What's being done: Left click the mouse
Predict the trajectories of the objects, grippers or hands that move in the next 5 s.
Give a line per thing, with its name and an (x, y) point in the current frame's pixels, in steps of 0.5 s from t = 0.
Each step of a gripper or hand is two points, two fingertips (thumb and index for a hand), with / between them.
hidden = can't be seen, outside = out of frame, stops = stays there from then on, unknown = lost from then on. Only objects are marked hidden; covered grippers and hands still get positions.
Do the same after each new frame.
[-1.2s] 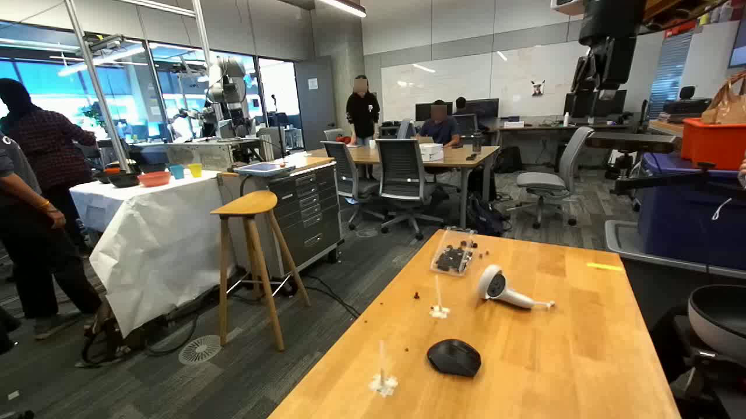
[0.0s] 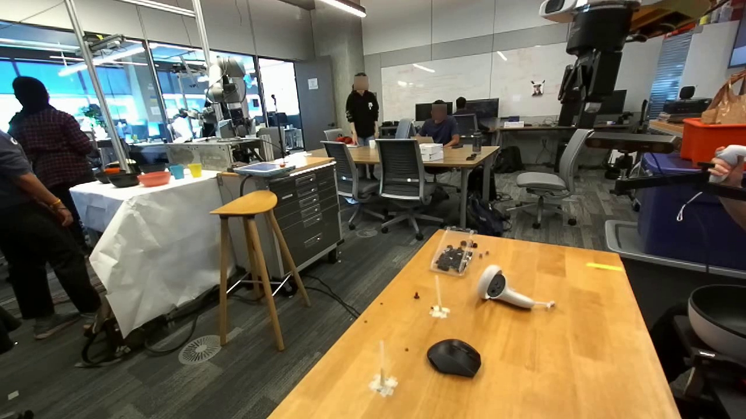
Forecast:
human hand: (725, 156)/(711, 166) (698, 166)/(684, 180) (672, 179)/(659, 193) (649, 196)/(637, 203) outside outside outside outside (598, 207)/(584, 212) (628, 179)/(612, 187) (657, 151)/(640, 162)
gripper: (566, 126)/(584, 129) (543, 169)/(562, 181) (532, 223)/(540, 232) (528, 263)/(529, 265) (519, 293)/(520, 294) (506, 317)/(506, 319) (482, 331)/(483, 333) (479, 348)/(479, 351) (481, 350)/(482, 352) (479, 349)/(479, 351) (447, 300)/(447, 302)

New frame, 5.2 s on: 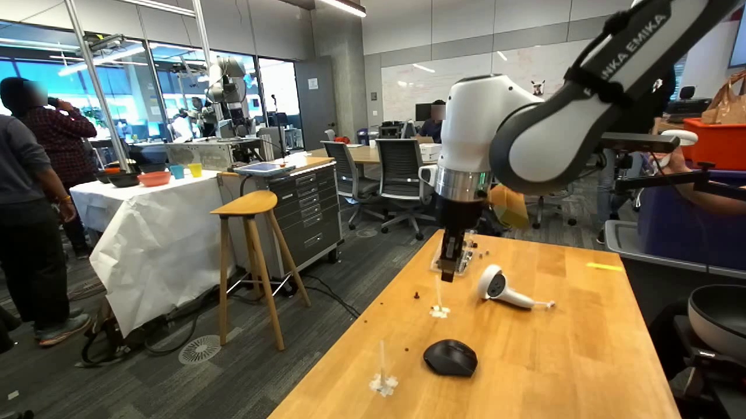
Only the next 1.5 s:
human hand: (669, 140)/(652, 152) (701, 131)/(680, 141) (715, 131)/(691, 140) (722, 135)/(695, 141)
gripper: (448, 278)/(447, 280) (475, 224)/(475, 225) (508, 191)/(510, 192) (533, 176)/(549, 179)

